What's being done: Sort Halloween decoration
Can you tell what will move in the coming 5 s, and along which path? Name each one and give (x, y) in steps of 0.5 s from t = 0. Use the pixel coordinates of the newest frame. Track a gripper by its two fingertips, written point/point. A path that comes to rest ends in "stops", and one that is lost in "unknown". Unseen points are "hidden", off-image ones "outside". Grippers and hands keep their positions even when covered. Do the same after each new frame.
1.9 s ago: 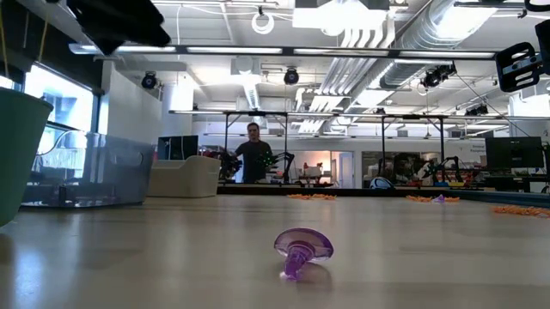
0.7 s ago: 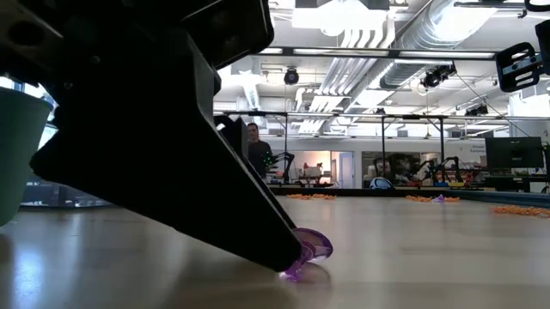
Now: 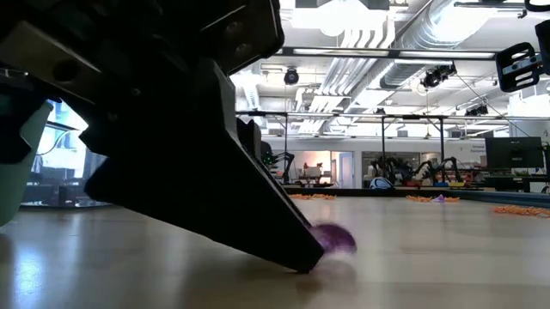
translucent purple plastic ring: (329, 245) (346, 241) (355, 245) (355, 245) (356, 243) (362, 243) (356, 240) (321, 225) (218, 165) (114, 106) hidden
robot's left gripper: (298, 286)/outside (299, 293)/(299, 304) (310, 283)/(312, 300) (343, 258)/(348, 275) (357, 251)/(364, 262) (354, 258)/(355, 260) (355, 258)/(355, 258) (333, 207)/(333, 207) (224, 85)/(224, 85) (115, 97)/(115, 97) (90, 133)/(92, 133)

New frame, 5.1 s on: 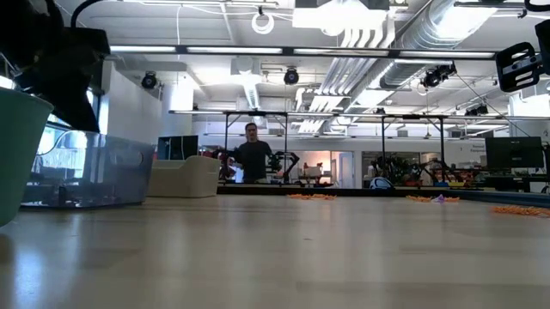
robot's left gripper: (92, 132)/(96, 131) (176, 67)/(182, 57) (310, 101)/(317, 87) (451, 129)/(469, 114) (473, 119)/(492, 103) (481, 106)/(498, 86) (425, 165)/(438, 156) (414, 170)/(424, 165) (381, 185)/(389, 182) (374, 183)/(380, 182) (366, 186)/(372, 185)
robot's right gripper: outside outside outside outside outside outside outside outside outside outside (548, 3)/(548, 3)

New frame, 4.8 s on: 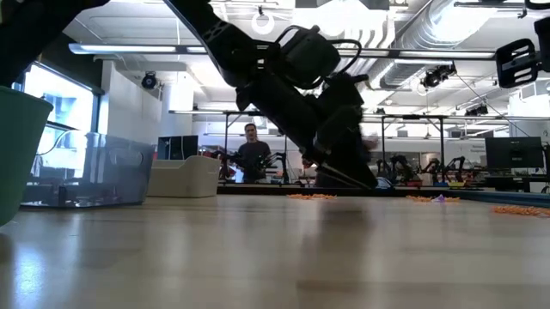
robot's left gripper: (366, 186)/(373, 185) (371, 179)/(378, 178) (372, 178)/(380, 175) (370, 172)/(381, 168) (365, 175)/(376, 171) (354, 174)/(364, 172) (335, 171)/(345, 172) (277, 139)/(284, 147) (265, 144)/(271, 152) (262, 145)/(269, 153) (249, 155)/(256, 164)
robot's right gripper: (548, 21)/(548, 21) outside outside outside (450, 58)/(450, 58) (434, 57)/(434, 57) (392, 70)/(392, 70) (364, 130)/(364, 130) (347, 172)/(350, 173) (331, 188)/(333, 186) (329, 201)/(330, 199)

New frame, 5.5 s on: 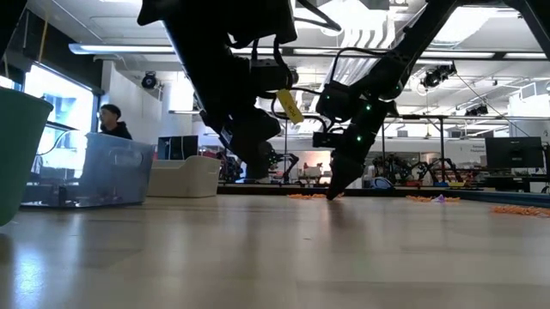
orange plastic spider: (335, 196) (317, 177) (267, 127) (225, 103) (199, 132) hidden hidden hidden hidden hidden hidden
robot's left gripper: (248, 155)/(255, 164) (238, 130)/(245, 138) (210, 83)/(219, 90) (174, 67)/(183, 74) (165, 49)/(174, 54) (161, 40)/(170, 43) (153, 49)/(163, 52) (138, 80)/(148, 85) stops
robot's right gripper: (332, 202)/(332, 202) (320, 187)/(320, 187) (247, 111)/(247, 111) (212, 101)/(212, 101) (188, 133)/(189, 133) (190, 135)/(195, 138) (256, 152)/(257, 154) (304, 186)/(304, 186) (305, 191)/(305, 190) (316, 206)/(317, 205) (307, 188)/(308, 186)

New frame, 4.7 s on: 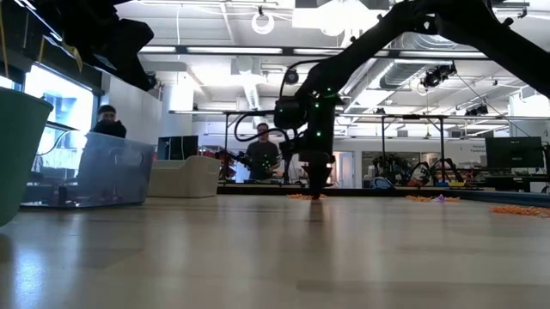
orange plastic spider: (306, 197) (306, 197) (306, 197) (306, 197) (307, 197) (300, 172) (260, 131) (227, 111) (217, 126) (194, 143) (198, 157)
robot's left gripper: (137, 81)/(147, 86) (138, 81)/(148, 86) (138, 81)/(148, 86) (138, 83)/(148, 87) (136, 85)/(146, 89) (134, 86)/(144, 91) (133, 87)/(143, 92) (124, 93)/(135, 98) (125, 91)/(136, 96) (131, 92)/(142, 98) (131, 93)/(142, 98)
robot's right gripper: (315, 203)/(316, 202) (302, 183)/(304, 182) (300, 197)/(302, 196) (301, 204)/(303, 204) (303, 205)/(304, 205) (302, 173)/(302, 173) (253, 131)/(253, 131) (223, 106)/(223, 106) (214, 122)/(214, 122) (192, 139)/(192, 139) (195, 153)/(195, 153)

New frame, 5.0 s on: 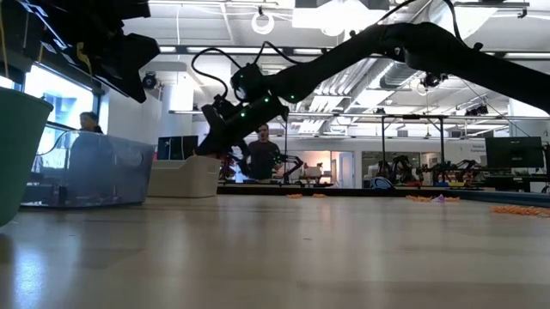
robot's left gripper: (131, 93)/(142, 98) (131, 93)/(142, 98) (129, 94)/(139, 100) (129, 95)/(140, 100) (142, 87)/(152, 92) stops
robot's right gripper: (195, 153)/(195, 153) (197, 157)/(199, 158) (201, 150)/(207, 153) (275, 160)/(277, 161) (289, 165)/(289, 165) (297, 193)/(297, 193) (293, 196)/(294, 197) (294, 197)/(294, 197) (294, 194)/(294, 194) (287, 170)/(287, 170) (291, 176)/(293, 178)

